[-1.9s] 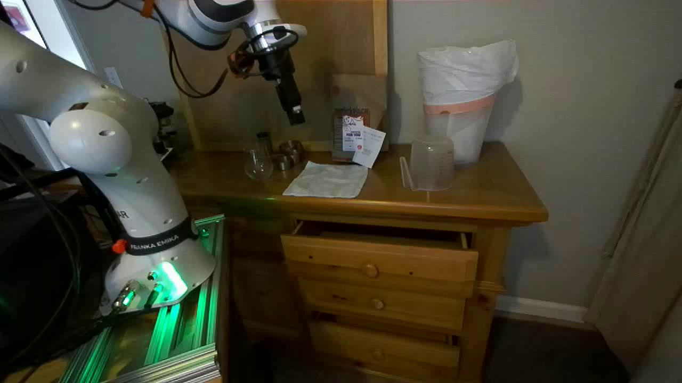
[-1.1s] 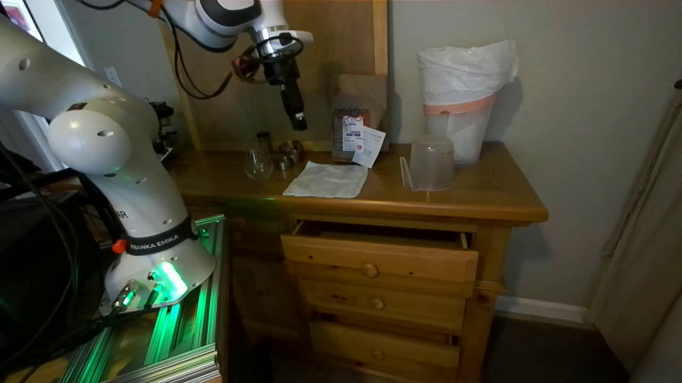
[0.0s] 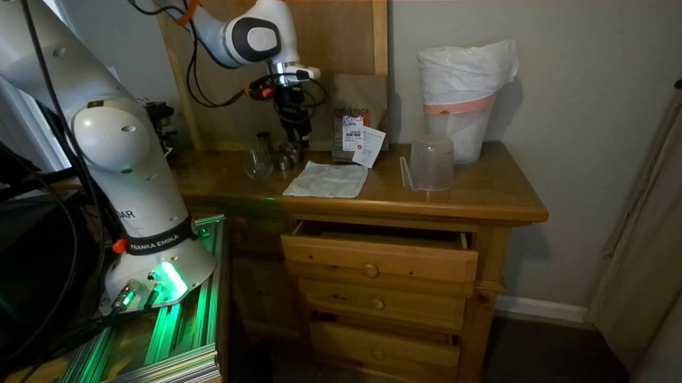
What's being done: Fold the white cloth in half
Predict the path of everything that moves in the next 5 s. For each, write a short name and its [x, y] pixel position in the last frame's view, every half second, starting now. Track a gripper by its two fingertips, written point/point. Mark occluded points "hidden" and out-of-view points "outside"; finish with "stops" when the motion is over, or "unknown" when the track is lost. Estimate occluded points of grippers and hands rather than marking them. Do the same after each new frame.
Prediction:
gripper: [307, 148]/[294, 143] [301, 145]/[288, 141] [292, 141]/[278, 137] [299, 146]/[287, 143] [312, 156]/[300, 153] [317, 165]/[309, 163] [315, 166]/[314, 166] [324, 165]/[324, 165] [342, 165]/[342, 165] [345, 168]/[344, 168] [353, 178]/[353, 178]

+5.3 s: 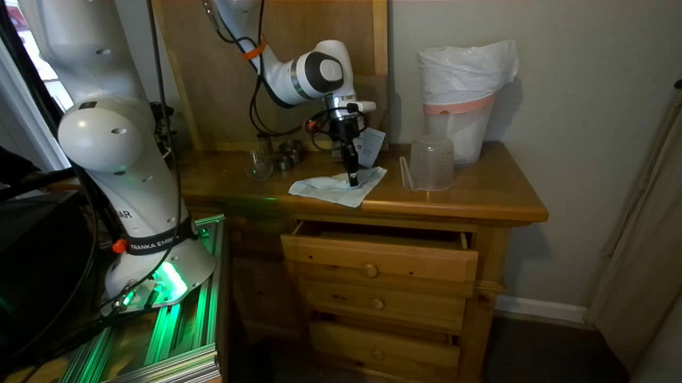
gripper: [355, 185]/[355, 185] [357, 183]/[357, 183] [352, 173]/[352, 173] [350, 170]/[350, 170] [359, 167]/[359, 167] [352, 167]/[352, 167] [343, 178]/[343, 177] [346, 167]/[343, 163] [350, 166]/[348, 164] [357, 177]/[355, 176] [349, 191]/[347, 188]

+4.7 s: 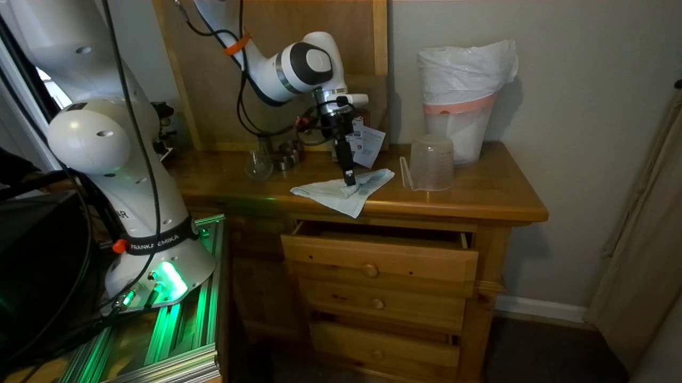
gripper: [353, 184]/[351, 181] [348, 196]/[347, 194] [353, 192]/[353, 192] [361, 184]/[361, 183] [364, 174]/[362, 169] [367, 169]/[366, 169] [369, 176]/[369, 175] [369, 178]/[369, 177] [369, 175]/[369, 175] [369, 172]/[369, 172] [378, 164]/[373, 160]

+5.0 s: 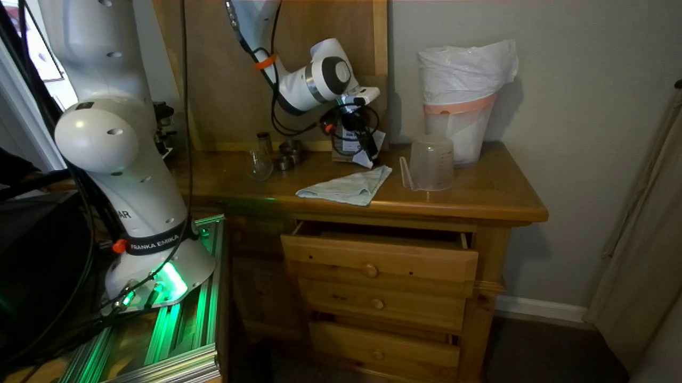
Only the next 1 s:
gripper: [378, 164]/[373, 160] [367, 154]/[359, 148] [343, 145]/[332, 140]

